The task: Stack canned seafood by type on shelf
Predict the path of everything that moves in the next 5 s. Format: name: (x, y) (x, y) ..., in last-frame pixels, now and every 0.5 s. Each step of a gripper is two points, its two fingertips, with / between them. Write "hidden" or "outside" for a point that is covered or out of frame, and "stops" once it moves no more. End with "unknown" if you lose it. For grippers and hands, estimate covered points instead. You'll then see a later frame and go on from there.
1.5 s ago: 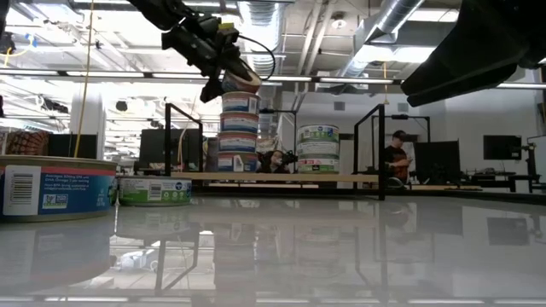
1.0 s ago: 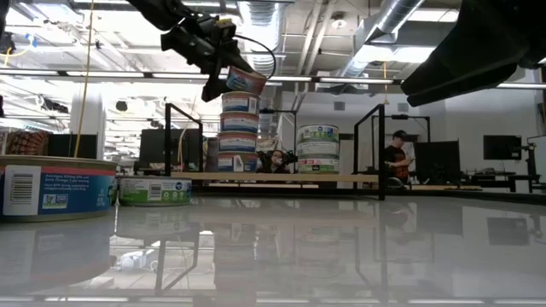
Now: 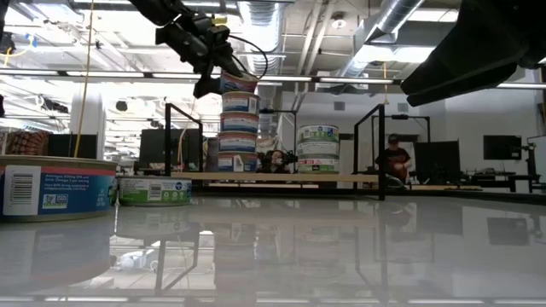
robot's left gripper: (234, 96)/(240, 78) (236, 97)/(243, 79) (235, 99)/(244, 78) (234, 99)/(242, 78) (230, 96)/(238, 77) (229, 95)/(237, 80) (226, 55)/(232, 40) (203, 48)/(190, 28) (159, 109)/(134, 98) (145, 137)/(125, 132) (145, 115)/(132, 112)
robot's right gripper: (403, 90)/(407, 100) (402, 89)/(406, 99) (402, 89)/(406, 100) (402, 89)/(406, 100) (402, 89)/(406, 100) (402, 89)/(406, 100) (402, 90)/(406, 100) (401, 88)/(405, 99) (371, 90)/(378, 93) (334, 106)/(340, 104) (273, 162)/(280, 154)

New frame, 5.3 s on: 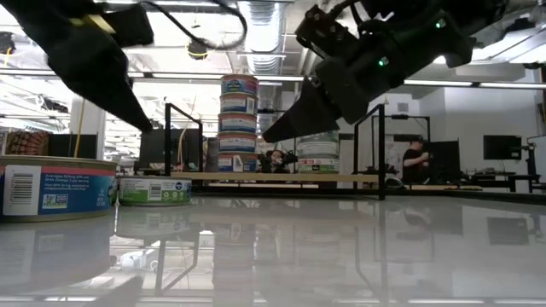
green and white seafood can: (154, 191) (165, 191) (225, 193) (237, 194) (237, 194) (234, 187) (231, 179) (227, 170) (229, 169) (232, 170) (249, 168)
robot's left gripper: (152, 128)/(152, 128) (168, 170)/(170, 182) (251, 147)/(255, 155) (235, 102)/(232, 95) (215, 110)/(211, 98) (210, 114)/(210, 101) (206, 120)/(206, 108) (200, 123)/(186, 97) (220, 128)/(220, 104) (220, 171)/(222, 176) (235, 151)/(231, 157)
robot's right gripper: (265, 138)/(272, 133) (278, 132)/(283, 127) (321, 114)/(320, 114) (272, 148)/(271, 138) (251, 170)/(250, 159) (264, 196)/(263, 188) (281, 206)/(281, 204) (301, 188)/(300, 186) (319, 147)/(318, 140) (365, 147)/(363, 135) (379, 122)/(378, 112)

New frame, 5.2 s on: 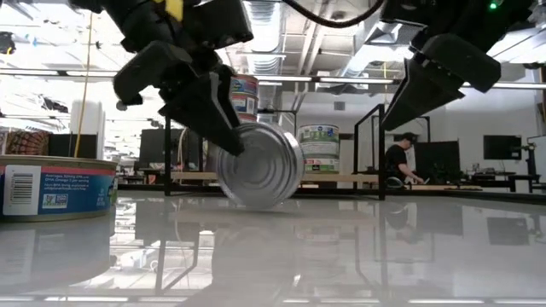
green and white seafood can: (259, 166) (296, 96) (314, 65) (318, 60) (327, 87) (326, 111) (322, 114) (320, 112) (318, 119) stops
robot's left gripper: (247, 145)/(241, 151) (285, 76)/(289, 82) (298, 56)/(304, 63) (294, 52)/(300, 59) (316, 74)/(320, 84) (311, 98)/(313, 109) (307, 103)/(309, 119) (303, 96)/(305, 114) (297, 106)/(300, 122) (300, 105)/(302, 121) (286, 80)/(283, 87)
robot's right gripper: (384, 127)/(384, 118) (384, 114)/(388, 108) (390, 96)/(396, 94) (377, 90)/(386, 87) (409, 72)/(416, 69) (413, 56)/(422, 55) (412, 56)/(421, 55) (412, 55)/(420, 55) stops

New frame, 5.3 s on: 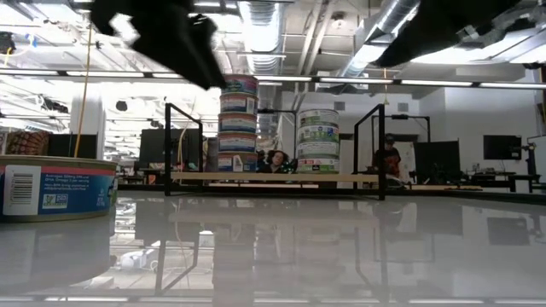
blue and pink seafood can: (54, 188) (54, 188) (54, 188) (74, 188) (98, 188) (103, 188) (103, 188) (105, 187) (121, 180) (160, 168) (169, 169)
robot's left gripper: (232, 86)/(220, 89) (134, 105)/(103, 98) (63, 121)/(10, 110) (48, 132)/(5, 121) (126, 160)/(110, 161) (205, 109)/(201, 109) (141, 107)/(127, 104) (107, 112)/(85, 99) (111, 109)/(91, 97) (117, 108)/(90, 91) (157, 117)/(123, 127)
robot's right gripper: (379, 62)/(386, 60) (239, 89)/(247, 95) (128, 90)/(144, 98) (154, 119)/(162, 120) (242, 43)/(242, 51) (263, 46)/(263, 50) (151, 113)/(157, 103) (115, 159)/(123, 148) (177, 199)/(178, 193) (234, 178)/(234, 174) (311, 149)/(309, 148)

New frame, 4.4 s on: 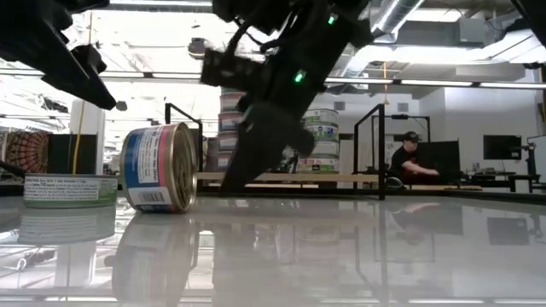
blue and pink seafood can: (159, 168) (168, 169) (177, 170) (179, 170) (175, 170) (171, 168) (188, 87) (212, 7) (238, 15) (240, 43) (239, 58)
robot's left gripper: (113, 104)/(90, 86) (153, 123)/(123, 130) (181, 103)/(141, 120) (196, 128)/(136, 148) (196, 150)/(140, 162) (179, 154)/(140, 163) (197, 86)/(166, 100) outside outside/(239, 5) (239, 31)/(240, 43) (238, 45)/(239, 55)
robot's right gripper: (223, 193)/(223, 188) (298, 149)/(296, 147) (342, 144)/(339, 144) (358, 141)/(356, 141) (358, 129)/(358, 129) (356, 128)/(356, 127) (359, 88)/(363, 86) (357, 78)/(362, 76) (331, 76)/(338, 73) (336, 74)/(343, 73) (346, 64)/(352, 66)

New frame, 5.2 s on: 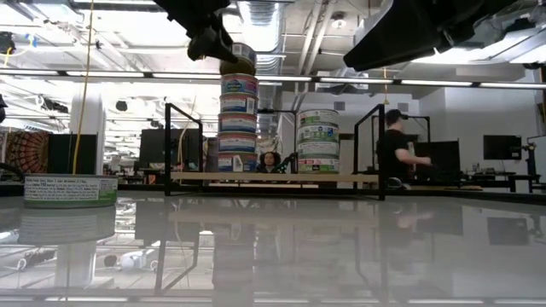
green and white seafood can: (70, 191) (70, 191) (70, 191) (70, 191) (71, 191) (78, 190) (85, 190) (104, 190) (143, 191) (240, 193) (293, 194)
robot's left gripper: (237, 48)/(236, 58) (234, 51)/(233, 63) (232, 51)/(232, 65) (230, 48)/(229, 63) (216, 46)/(202, 45) (75, 149)/(23, 147) (41, 161)/outside (133, 160)/(110, 165) (129, 162)/(118, 172) (214, 170)/(209, 182) (259, 87)/(249, 82)
robot's right gripper: (346, 63)/(352, 66) (346, 63)/(353, 66) (345, 63)/(352, 66) (345, 64)/(352, 67) (347, 66)/(353, 68) (336, 68)/(344, 70) (331, 66)/(338, 68) (329, 67)/(337, 68) (331, 67)/(338, 68) (334, 65)/(340, 65) (364, 50)/(365, 53)

